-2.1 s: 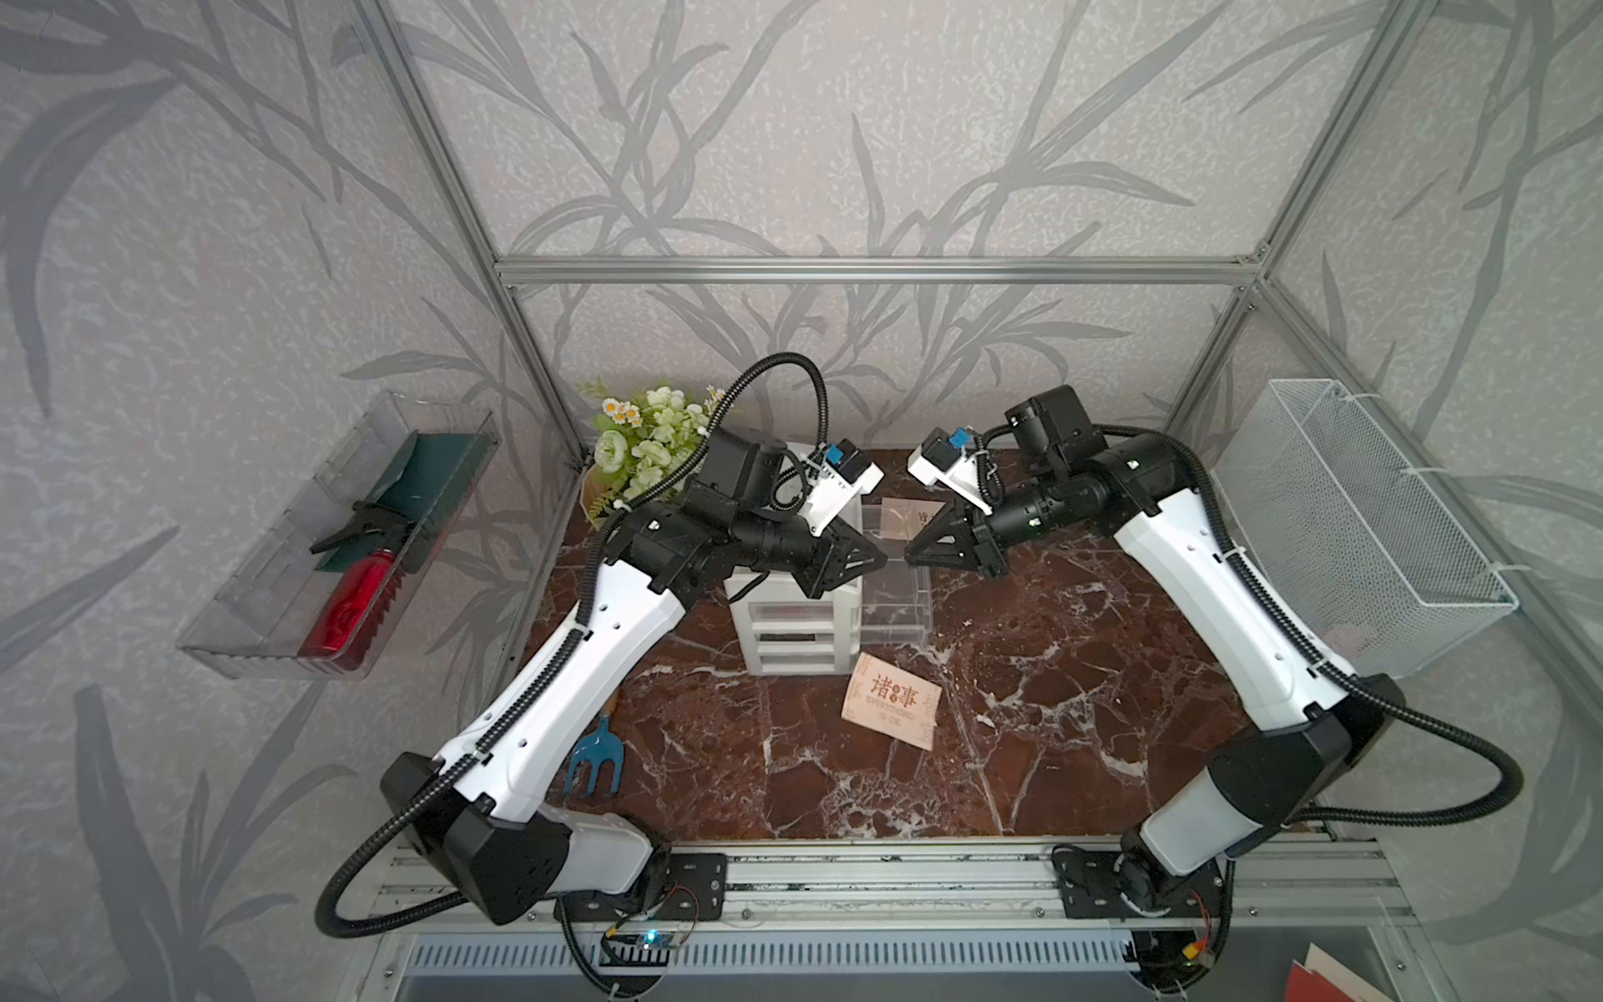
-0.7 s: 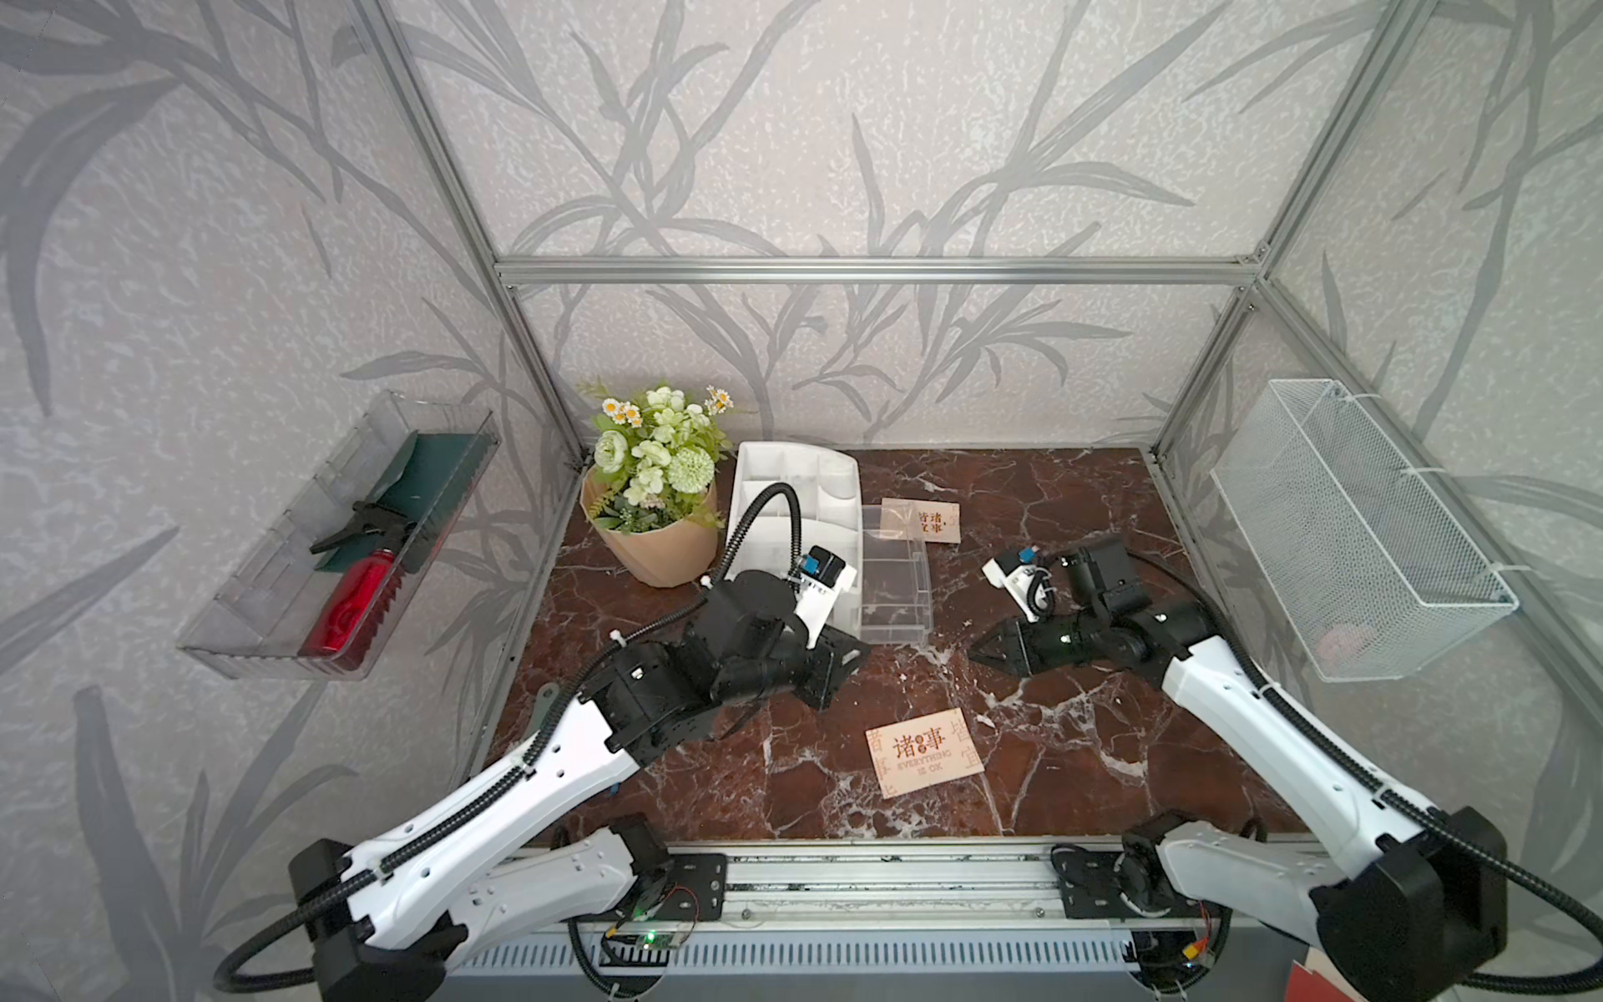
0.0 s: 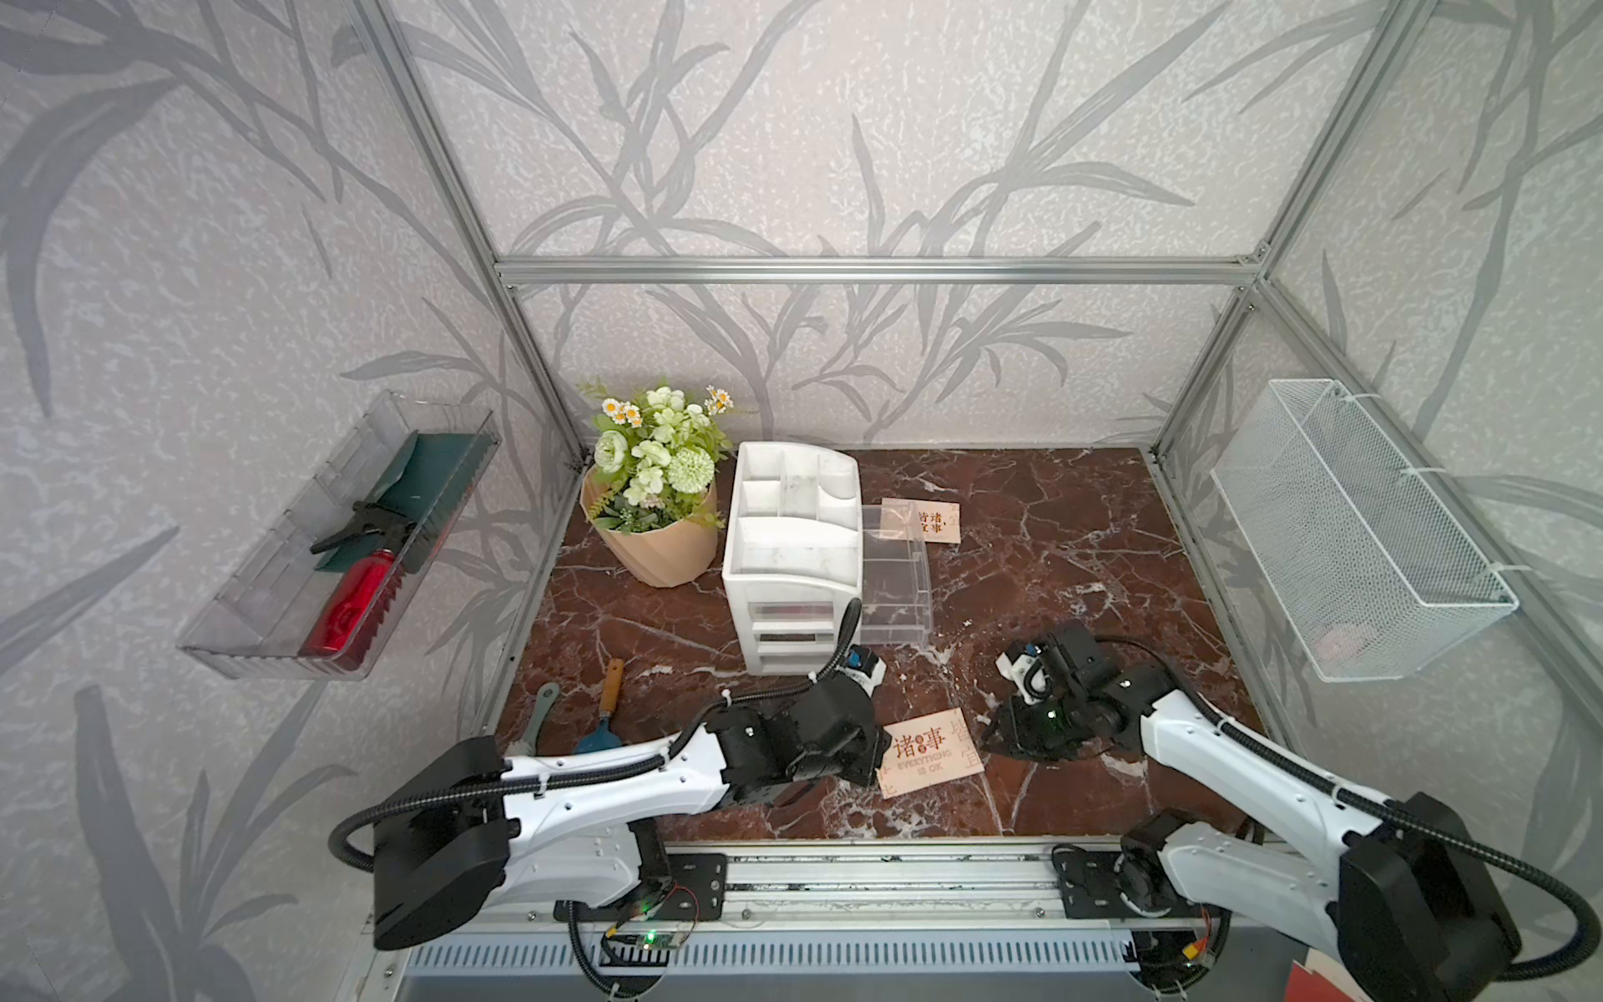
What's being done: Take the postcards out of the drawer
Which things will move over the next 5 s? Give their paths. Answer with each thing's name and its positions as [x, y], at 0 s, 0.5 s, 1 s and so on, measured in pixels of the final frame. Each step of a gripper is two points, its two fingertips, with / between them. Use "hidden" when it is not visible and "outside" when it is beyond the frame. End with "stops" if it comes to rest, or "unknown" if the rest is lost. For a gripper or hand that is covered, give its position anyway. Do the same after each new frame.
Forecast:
beige postcard with red characters: [924, 751] [924, 751] [924, 751] [912, 754] [901, 756] [909, 741] [942, 703] [976, 646] [999, 568] [1012, 519] [1009, 509]
left gripper: [889, 741]/[884, 754] [896, 754]/[890, 770] [905, 759]/[895, 778] [915, 757]/[905, 777] [919, 757]/[909, 777] [911, 745]/[901, 765] [859, 694]/[853, 713] [801, 635]/[799, 653] [778, 603]/[776, 620] [756, 572]/[753, 592] [741, 564]/[739, 584]
right gripper: [979, 726]/[982, 746] [974, 734]/[975, 757] [962, 736]/[959, 758] [951, 738]/[948, 753] [951, 747]/[951, 756] [958, 734]/[958, 741] [987, 698]/[988, 705] [1017, 647]/[1019, 655] [1041, 570]/[1044, 578] [1051, 524]/[1053, 531] [1047, 513]/[1049, 520]

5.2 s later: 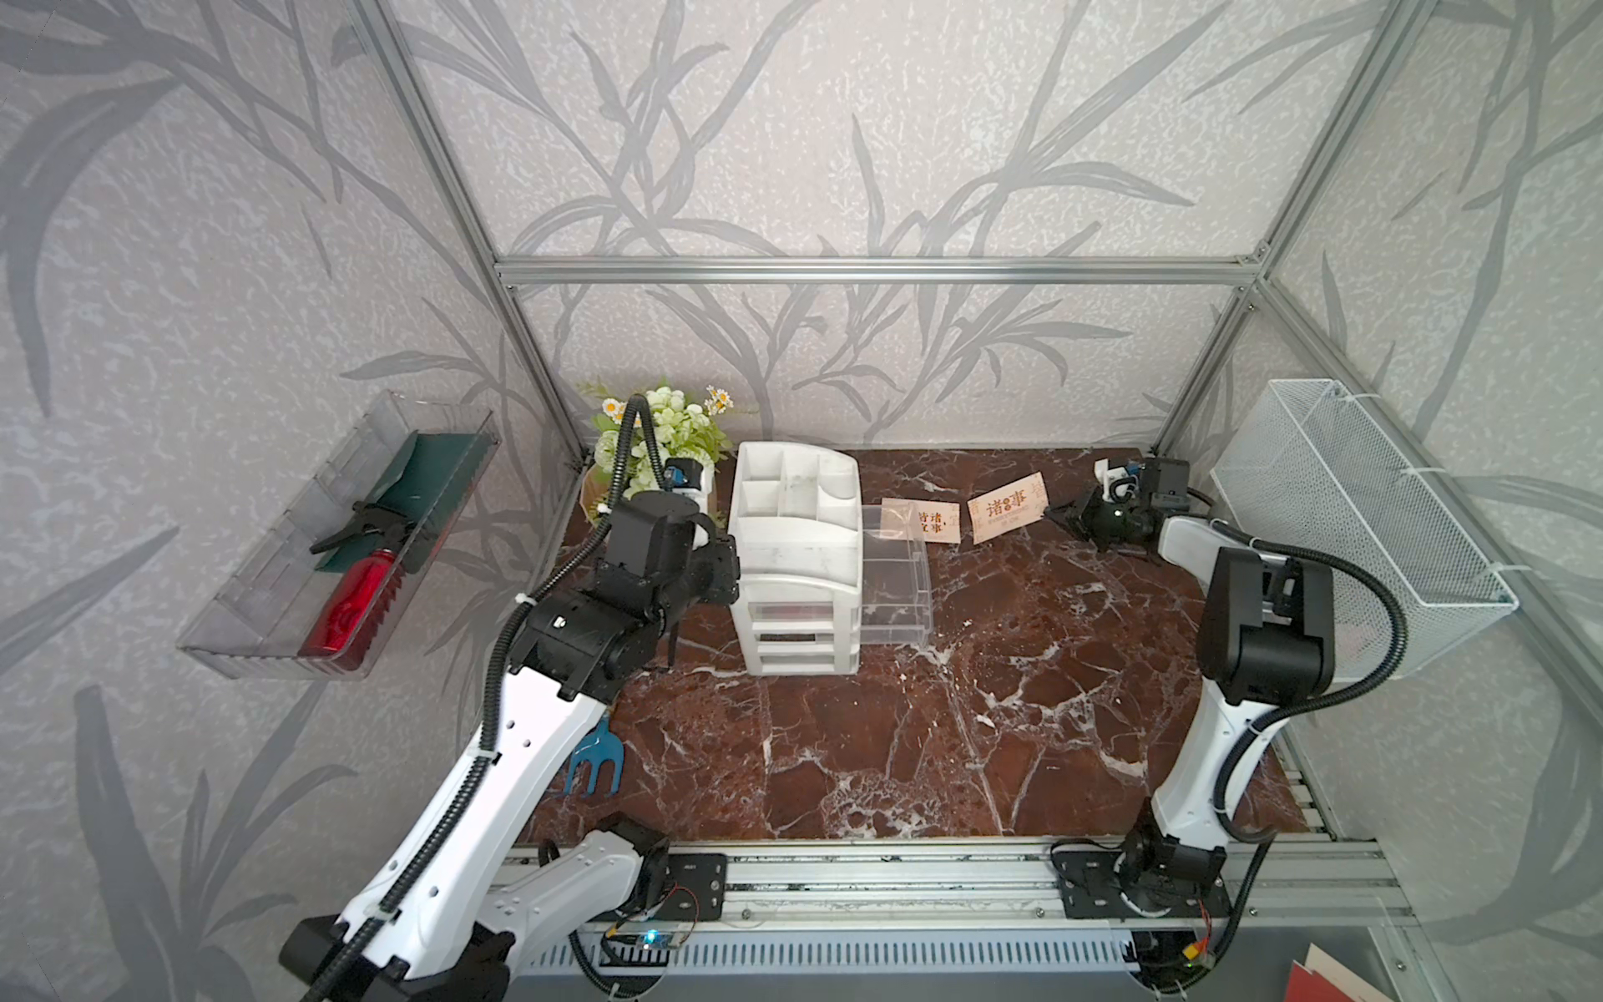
left gripper: [736, 564]/[734, 584] [736, 564]/[733, 584] [735, 563]/[732, 583] [738, 557]/[736, 577] [736, 550]/[733, 570] [733, 543]/[731, 563] [731, 539]/[728, 559] [731, 534]/[729, 554] [744, 509]/[741, 529] [752, 498]/[749, 518] [756, 493]/[754, 514]
right gripper: [1045, 511]/[1047, 519] [1043, 515]/[1046, 524] [1054, 520]/[1056, 535] [1069, 525]/[1071, 539] [1054, 530]/[1056, 542] [1039, 535]/[1041, 544] [1028, 539]/[1030, 547] [1032, 541]/[1034, 548] [1022, 545]/[1024, 553] [980, 562]/[983, 570] [944, 569]/[947, 576]

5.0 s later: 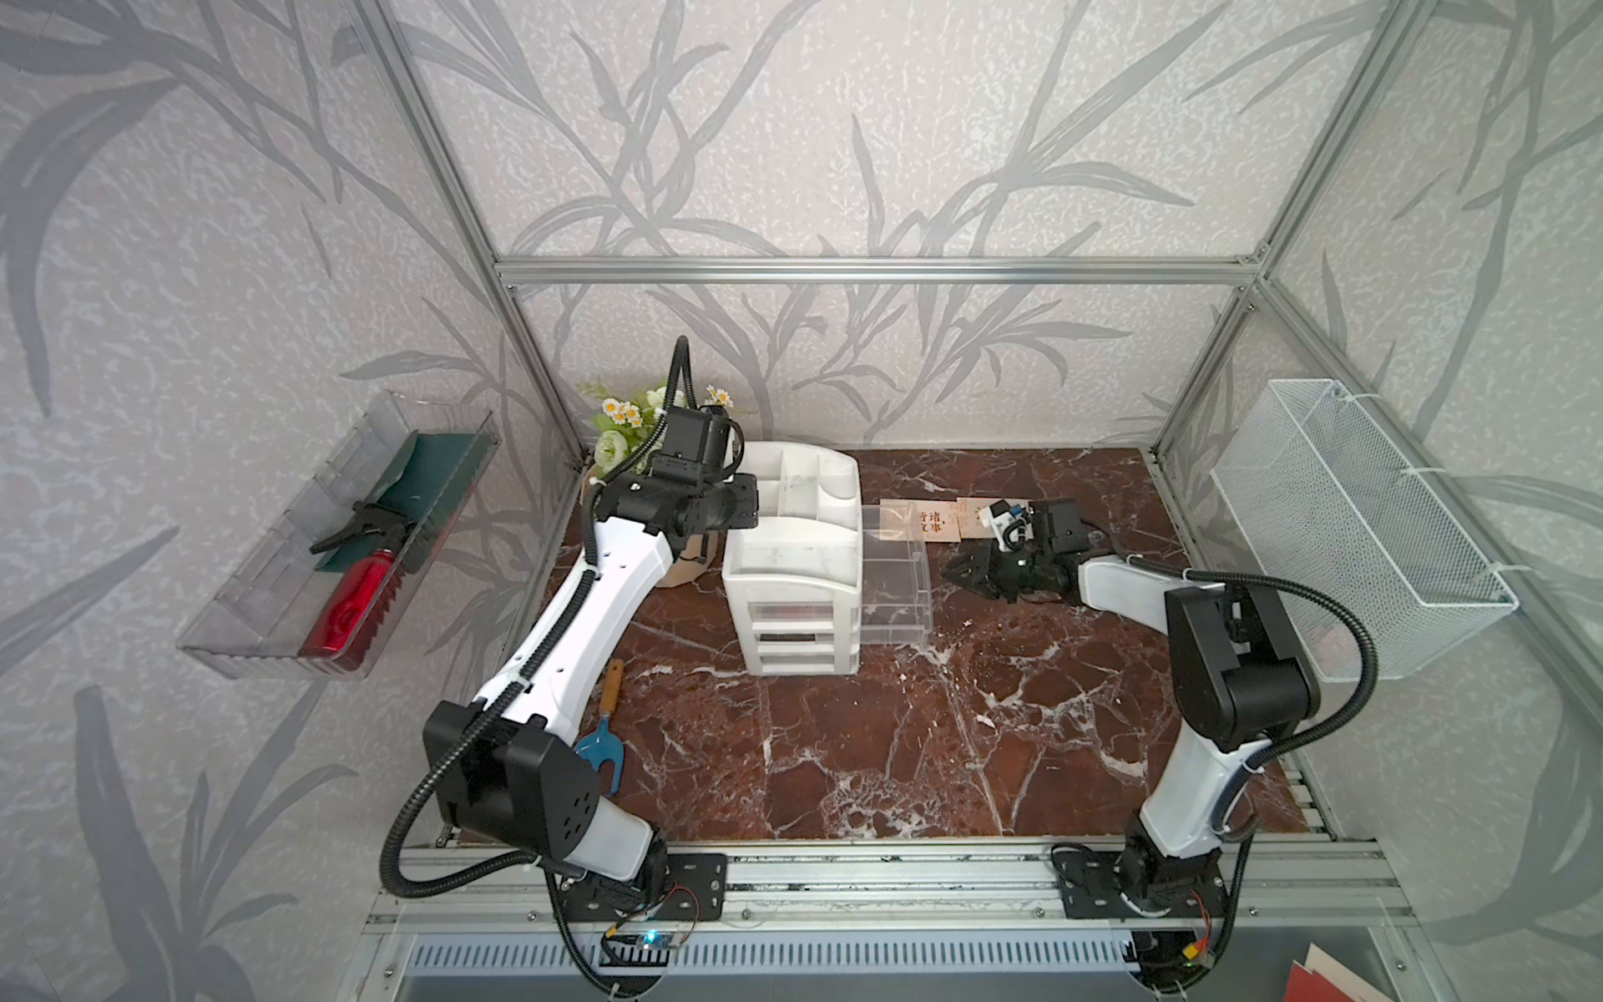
clear plastic drawer: [894, 574] [885, 574] [866, 576] [848, 573] [822, 571] stops
right gripper: [944, 569]/[947, 576] [925, 570]/[928, 577] [906, 574]/[909, 582] [888, 577]/[890, 585] [862, 582]/[865, 589] [864, 584]/[867, 593] stops

